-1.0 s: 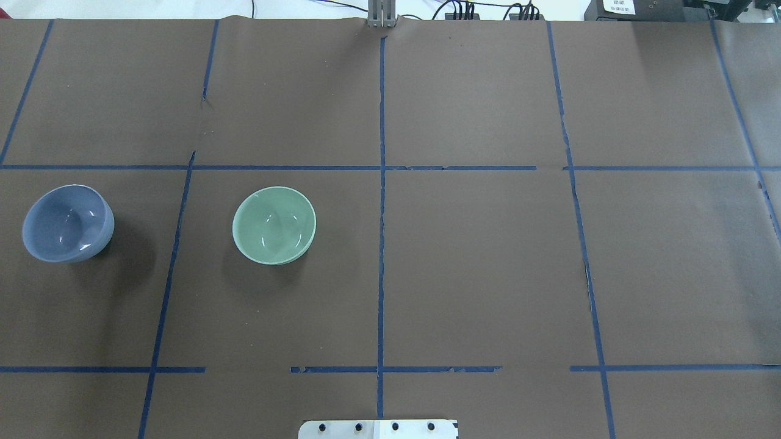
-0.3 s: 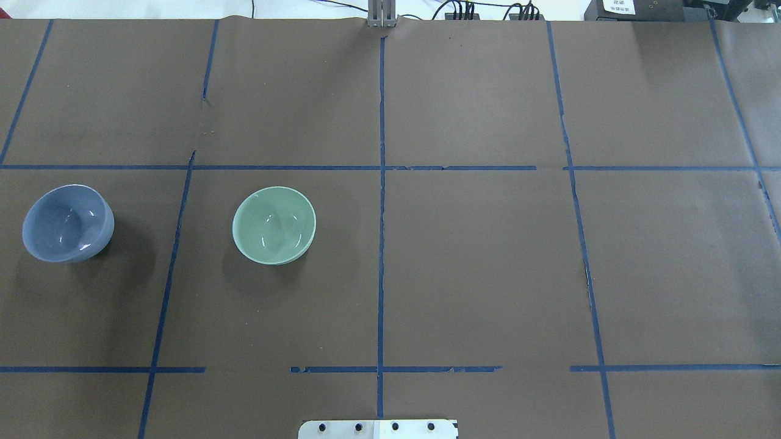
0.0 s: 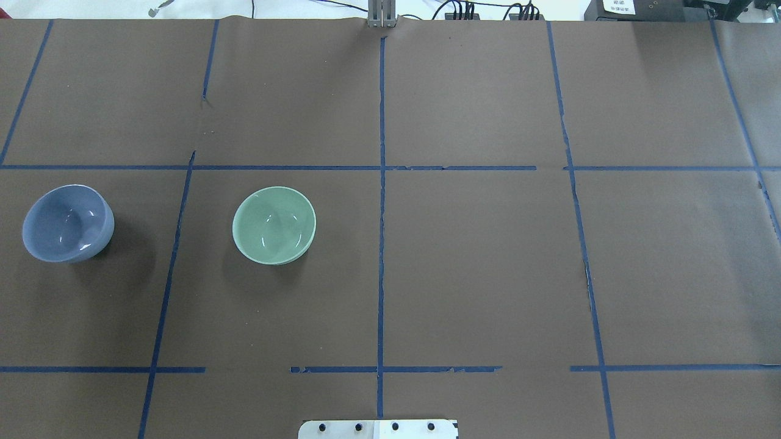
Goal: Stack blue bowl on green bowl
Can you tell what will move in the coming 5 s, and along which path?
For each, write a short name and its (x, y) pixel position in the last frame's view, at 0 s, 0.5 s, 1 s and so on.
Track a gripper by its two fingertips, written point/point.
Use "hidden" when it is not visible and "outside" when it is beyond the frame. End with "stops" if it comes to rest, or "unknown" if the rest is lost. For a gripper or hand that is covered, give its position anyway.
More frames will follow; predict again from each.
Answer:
blue bowl: (68, 223) (68, 223) (69, 223) (71, 226) (74, 229) (88, 223) (124, 201) (160, 180) (238, 190) (259, 208) (266, 219)
robot's left gripper: outside outside outside/(26, 215) (10, 230)/(48, 230) (42, 229)/(44, 229) (32, 222)/(35, 222) outside/(2, 178) (105, 180)/(108, 180) (200, 200)/(203, 199) (220, 215)/(223, 215) (226, 226)/(228, 226)

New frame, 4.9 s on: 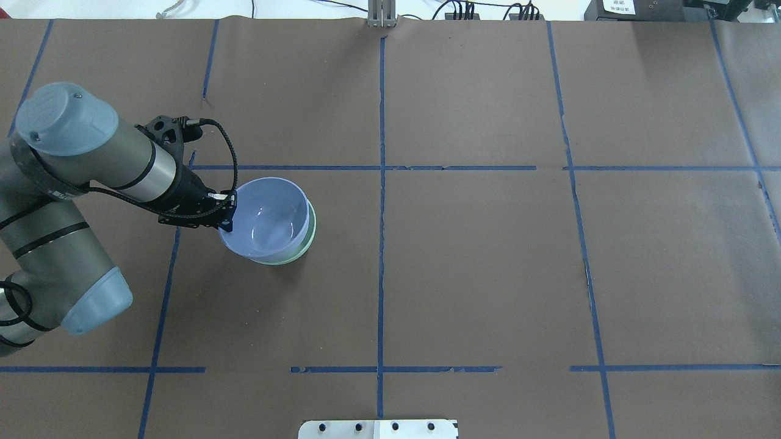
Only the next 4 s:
robot's left gripper: (226, 225)/(228, 225) (218, 228)/(237, 225) (198, 217)/(243, 209) (120, 140)/(170, 140) outside/(6, 98) outside outside outside outside

